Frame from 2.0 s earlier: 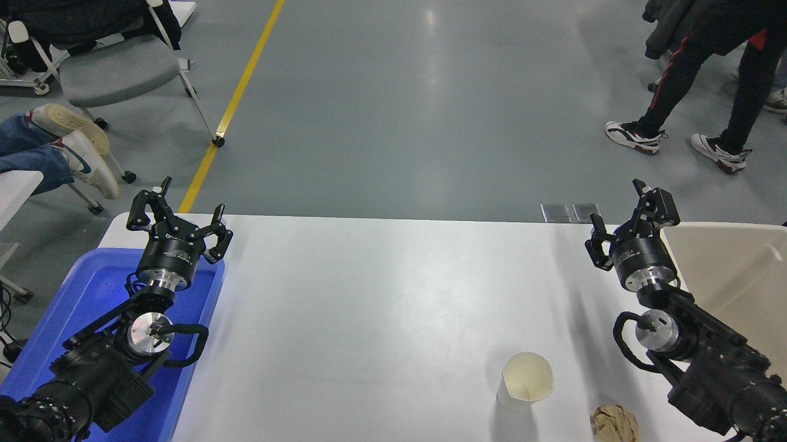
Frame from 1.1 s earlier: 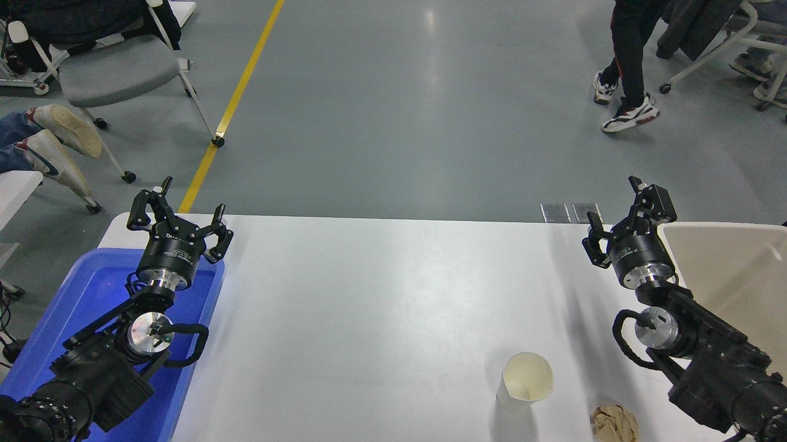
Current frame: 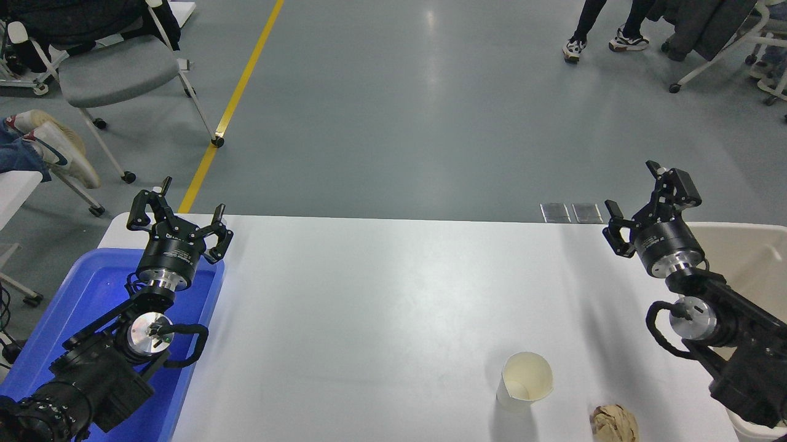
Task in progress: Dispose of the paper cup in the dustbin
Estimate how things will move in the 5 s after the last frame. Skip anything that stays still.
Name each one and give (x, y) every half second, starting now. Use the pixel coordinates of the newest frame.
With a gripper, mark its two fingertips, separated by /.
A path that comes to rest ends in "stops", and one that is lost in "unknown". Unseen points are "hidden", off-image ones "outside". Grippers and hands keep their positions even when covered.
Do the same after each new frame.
white paper cup: (525, 381) (525, 381) (525, 381) (525, 381) (525, 381) (525, 380) (524, 380) (521, 379) (517, 360) (523, 293) (545, 221)
robot's right gripper: (650, 161)/(610, 196) (619, 147)/(595, 193) (540, 197)/(555, 231) (510, 285)/(551, 279) (507, 359)/(541, 331) (506, 377)/(537, 346) (525, 367)/(525, 367) (525, 365)/(525, 365) (520, 364)/(520, 364) (530, 280)/(530, 280) (551, 207)/(551, 207)

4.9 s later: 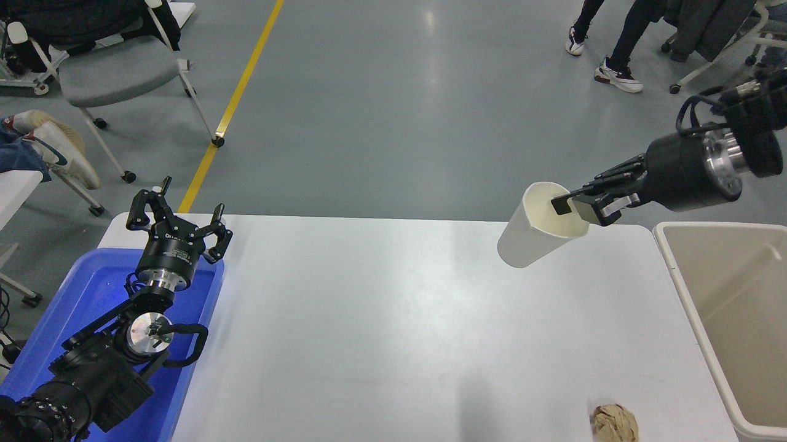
white paper cup: (540, 225) (571, 199) (690, 173) (770, 210) (777, 255) (776, 281) (775, 302) (777, 318) hidden hidden hidden
robot's right gripper: (549, 214)/(549, 214) (583, 187)/(583, 187) (705, 169)/(705, 169) outside outside outside outside outside outside outside (771, 245)/(759, 291)

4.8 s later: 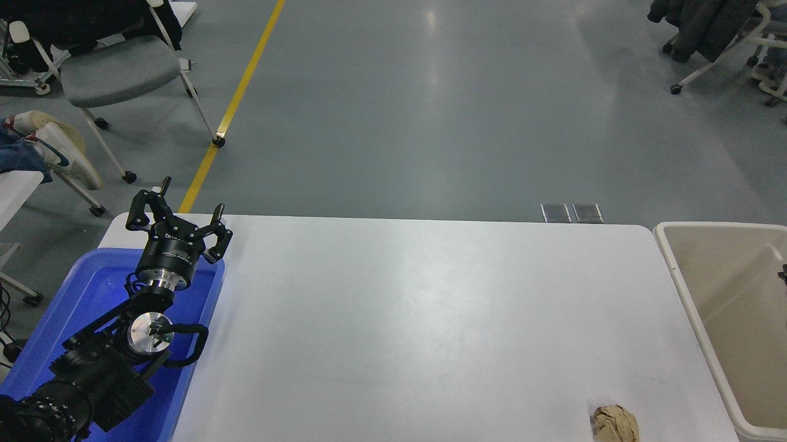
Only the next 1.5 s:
robot's right gripper: outside (722, 197)/(692, 239) (659, 160)/(620, 198) (649, 170)/(608, 203)

